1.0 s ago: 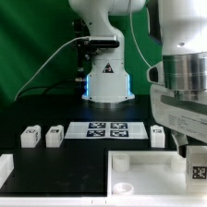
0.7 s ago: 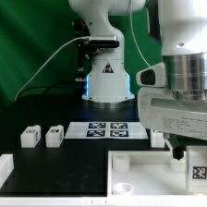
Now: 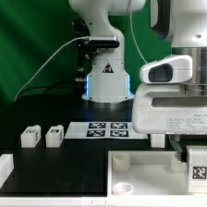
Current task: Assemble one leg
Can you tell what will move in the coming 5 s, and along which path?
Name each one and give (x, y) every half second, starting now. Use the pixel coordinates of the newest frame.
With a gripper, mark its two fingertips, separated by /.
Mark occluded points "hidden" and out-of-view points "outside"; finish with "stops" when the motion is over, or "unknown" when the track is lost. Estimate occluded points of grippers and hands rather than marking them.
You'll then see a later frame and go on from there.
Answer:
robot gripper: (185, 160)/(205, 160) (183, 157)/(205, 164) (189, 156)/(202, 169) (189, 157)/(203, 167) (187, 159)/(205, 165) (185, 160)/(205, 163) (189, 159)/(205, 166) (195, 157)/(201, 171) (193, 156)/(197, 173) (197, 150)/(201, 168) (205, 142)/(205, 156)

